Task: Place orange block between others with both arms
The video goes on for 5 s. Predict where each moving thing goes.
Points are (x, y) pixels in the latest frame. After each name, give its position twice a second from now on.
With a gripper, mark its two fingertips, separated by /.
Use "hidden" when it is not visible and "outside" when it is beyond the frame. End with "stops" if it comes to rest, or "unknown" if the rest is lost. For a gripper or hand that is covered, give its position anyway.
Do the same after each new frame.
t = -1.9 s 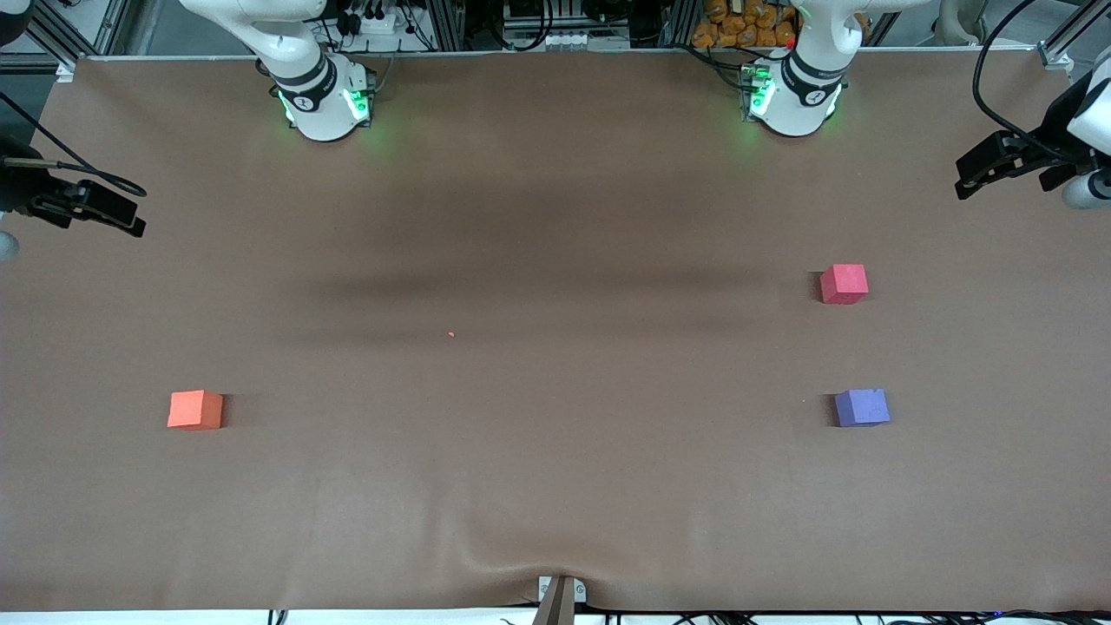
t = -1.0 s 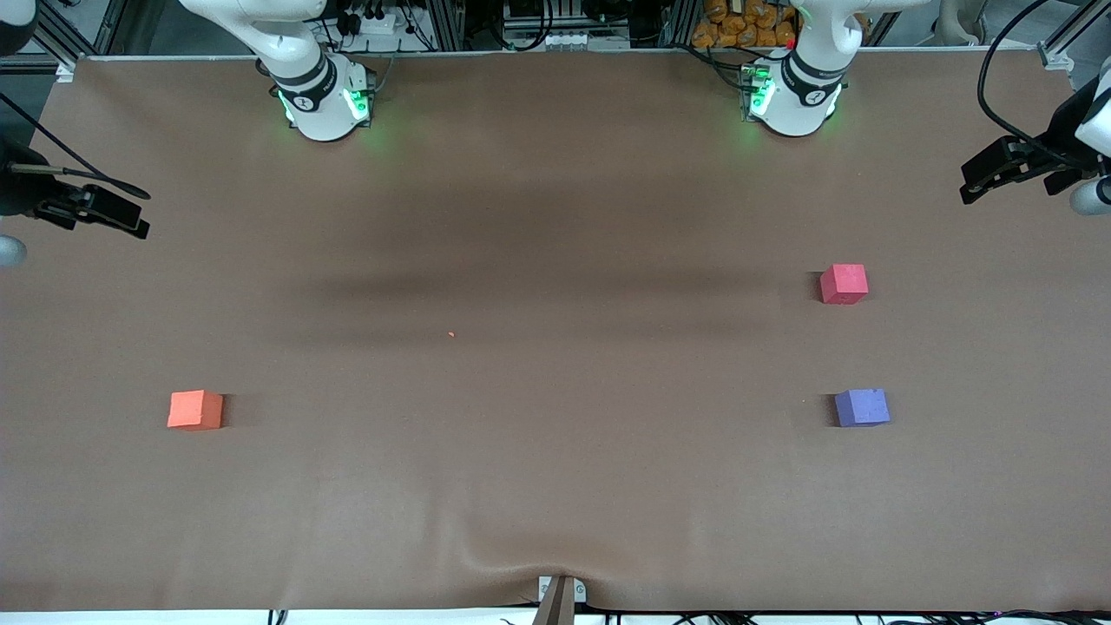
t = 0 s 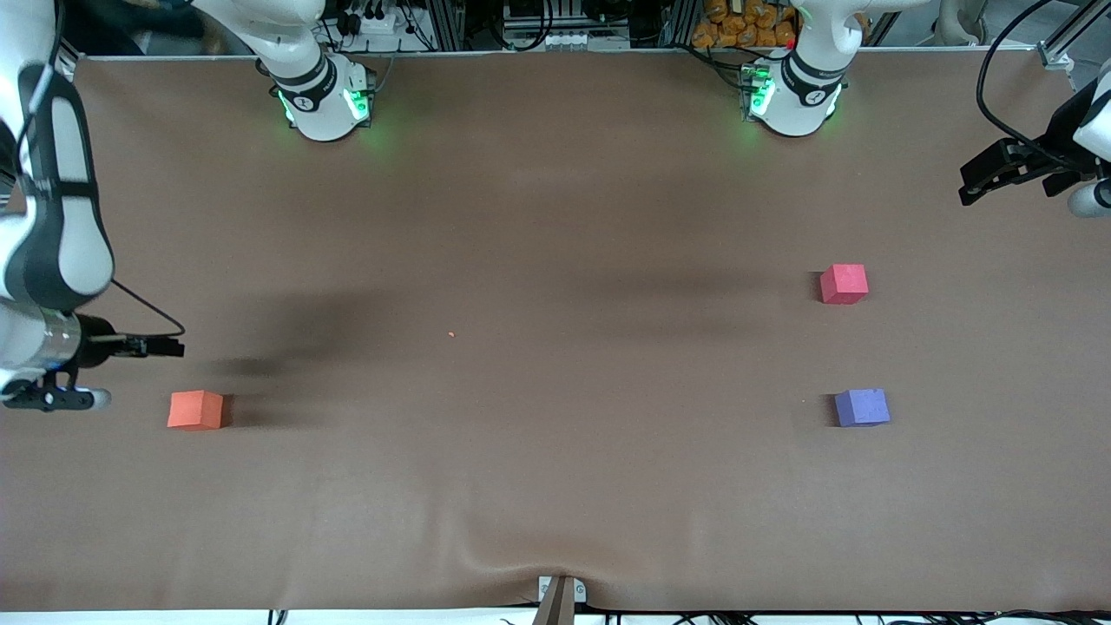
orange block: (194, 410) (194, 410) (196, 412) (201, 417) (243, 422) (355, 408) (445, 381) (505, 362) (529, 355) stops
robot's left gripper: (965, 199)/(1042, 190) (965, 199)/(1042, 190) (965, 199)/(1042, 190) (965, 200)/(1042, 190) (962, 202)/(1038, 193) (959, 203)/(1035, 194) (959, 203)/(1035, 194) (959, 204)/(1035, 195) (956, 205)/(1032, 196) (956, 207)/(1032, 198) (869, 260)/(938, 252)
robot's right gripper: (128, 348)/(178, 349) (158, 390)/(205, 382) (161, 412)/(210, 399) (181, 408)/(218, 399) (227, 422)/(256, 411) (348, 400)/(373, 393) (446, 364)/(473, 360) (505, 351)/(532, 347) (511, 349)/(549, 345) (490, 368)/(539, 365) (317, 375)/(374, 380)

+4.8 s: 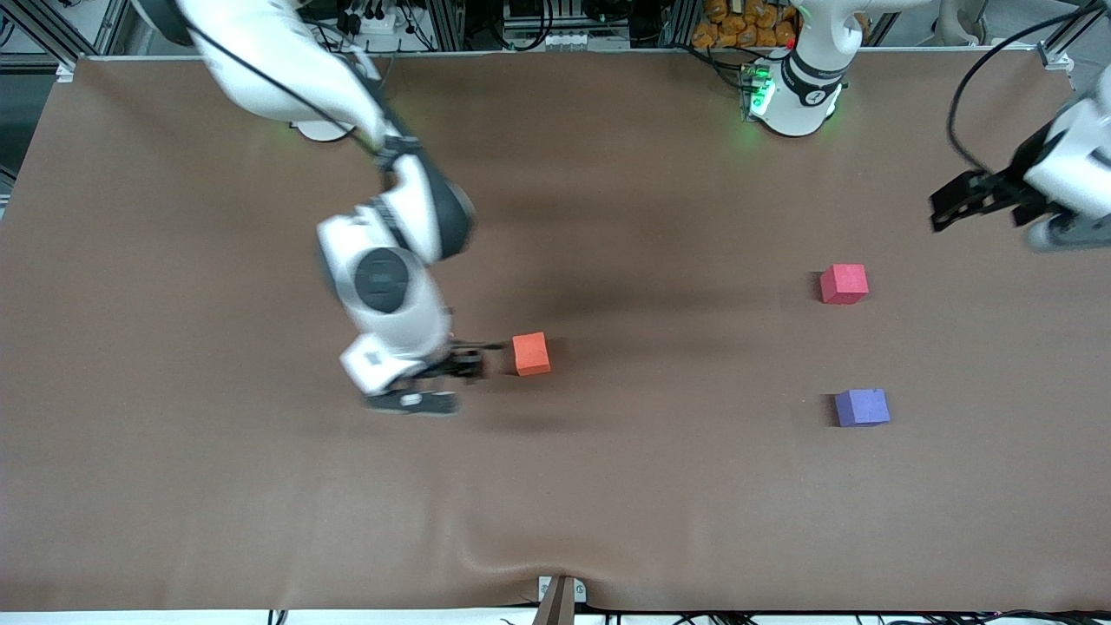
orange block: (531, 354) (531, 354) (531, 354) (531, 354) (531, 354) (531, 354) (531, 354) (531, 354) (533, 356) (536, 367) (567, 385)
robot's left gripper: (932, 228)/(1006, 222) (808, 287)/(873, 278) (628, 332)/(684, 317) (525, 338)/(575, 324) (518, 347)/(564, 334) (515, 351)/(559, 339) (507, 351)/(551, 339) (506, 352)/(549, 340) (513, 353)/(545, 345) (519, 361)/(544, 353) (549, 379)/(577, 369)
robot's right gripper: (407, 375)/(461, 379) (226, 332)/(287, 338) (125, 226)/(196, 232) (106, 224)/(176, 227) (91, 228)/(158, 233) (79, 228)/(146, 235) (77, 239)/(142, 246) (95, 262)/(159, 268) (118, 264)/(181, 269) (97, 242)/(162, 248) (83, 238)/(149, 244)

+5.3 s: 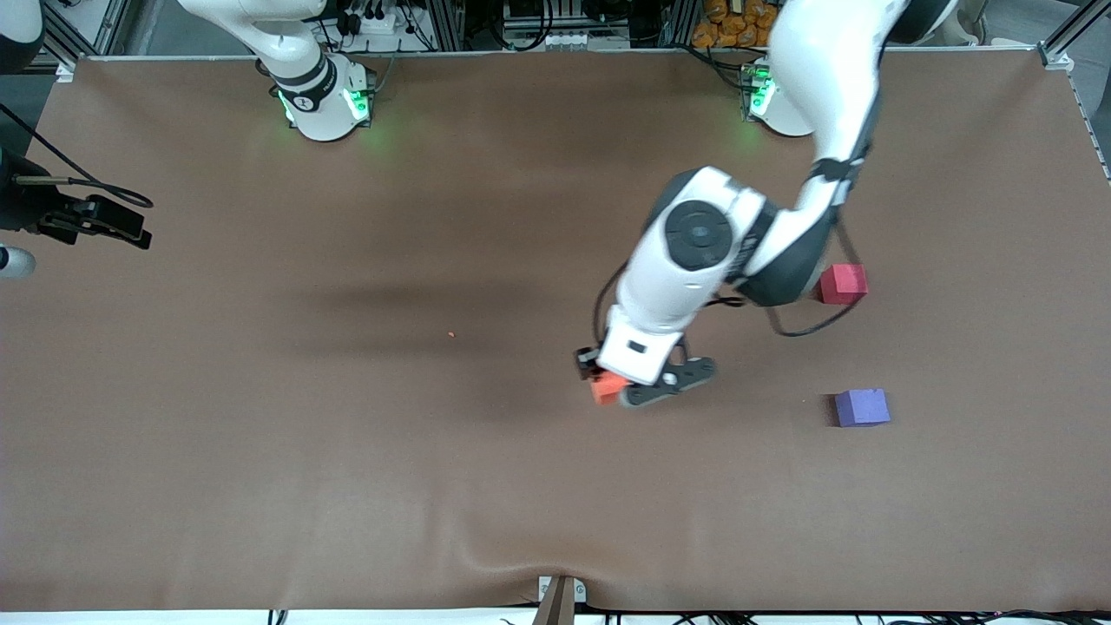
orange block: (609, 382) (725, 378) (833, 371) (894, 362) (880, 356) (868, 349) (860, 347) (851, 349) stops
robot's left gripper: (596, 375)/(626, 365) (714, 370)/(746, 361) (815, 368)/(848, 362) (894, 358)/(925, 355) (864, 351)/(890, 348) (847, 343)/(872, 340) (848, 342)/(872, 340) (838, 346)/(861, 344) (837, 346)/(861, 344) (831, 350)/(872, 346) (873, 348)/(920, 343)
robot's right gripper: (78, 238)/(145, 242) (73, 239)/(137, 238) (75, 239)/(138, 238) (113, 255)/(178, 250) (85, 257)/(151, 252) stops

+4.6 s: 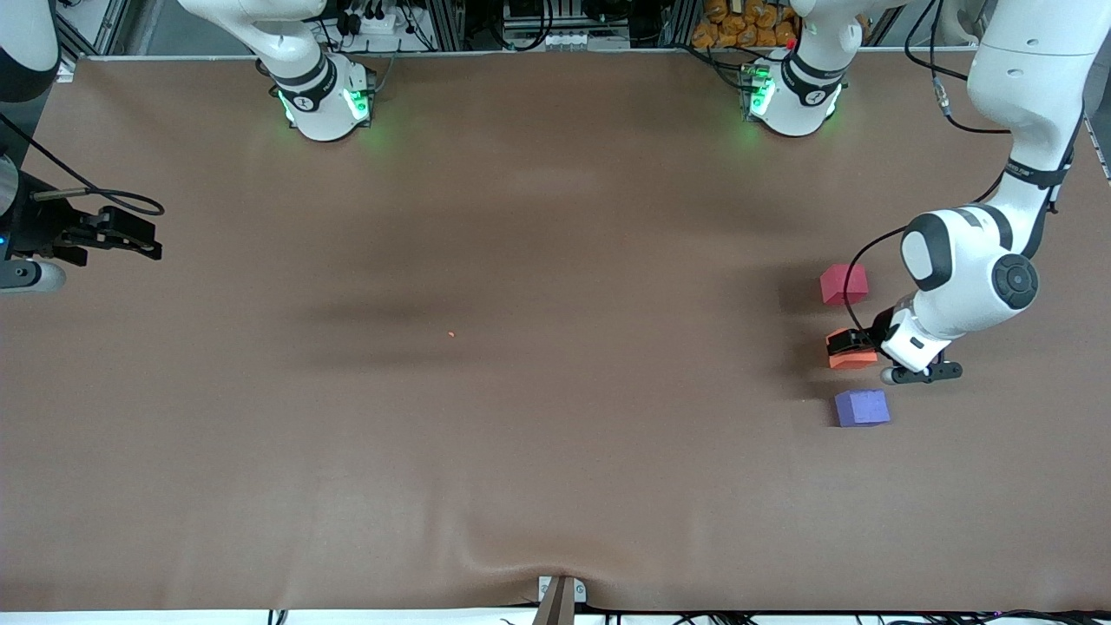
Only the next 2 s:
robot's left gripper: (833, 352)/(874, 348) (880, 344)/(928, 339) (944, 299)/(1003, 295) (979, 260)/(1048, 260) (960, 227)/(1034, 229)

